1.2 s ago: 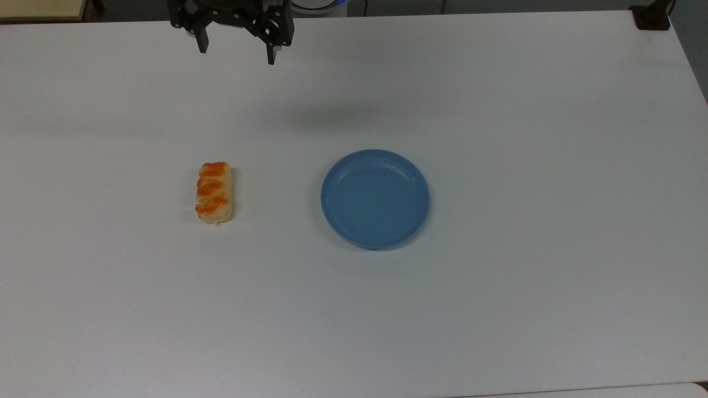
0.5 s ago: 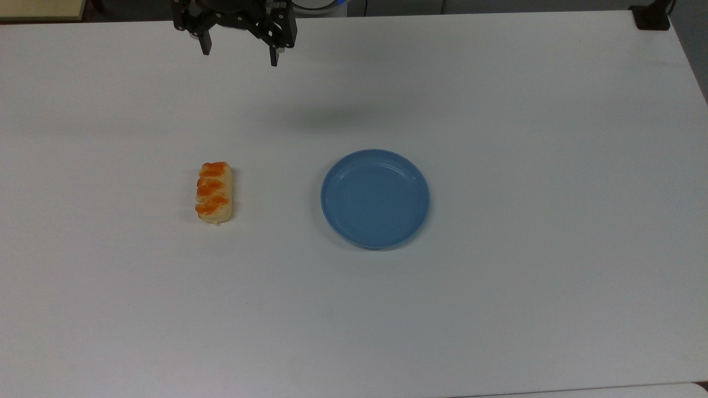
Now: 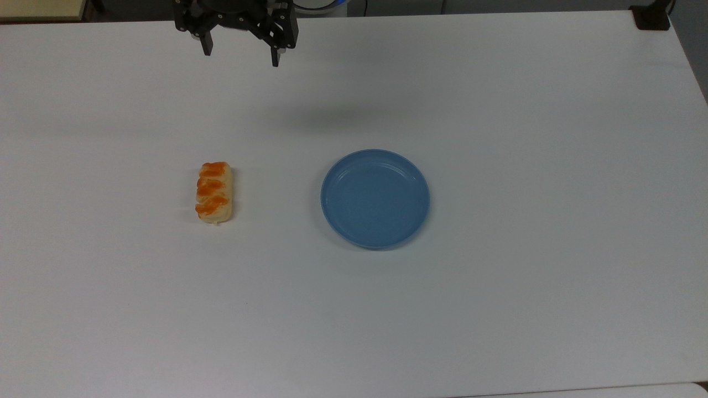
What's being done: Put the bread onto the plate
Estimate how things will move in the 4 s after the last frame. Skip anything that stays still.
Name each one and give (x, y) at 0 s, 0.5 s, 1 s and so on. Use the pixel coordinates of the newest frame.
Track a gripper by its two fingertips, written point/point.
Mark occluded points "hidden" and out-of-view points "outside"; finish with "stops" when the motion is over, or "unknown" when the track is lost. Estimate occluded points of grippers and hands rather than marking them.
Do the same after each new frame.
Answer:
golden bread loaf: (215, 192) (215, 192) (216, 193) (218, 194) (215, 195) (211, 195) (213, 190) (281, 184) (364, 184)
gripper: (211, 53)/(271, 62) (169, 108)/(226, 119) (160, 170)/(211, 178) (179, 181)/(228, 187) (191, 185)/(217, 188) (204, 187)/(208, 187) (203, 182)/(206, 182) (252, 175)/(256, 176) (392, 168)/(396, 168)

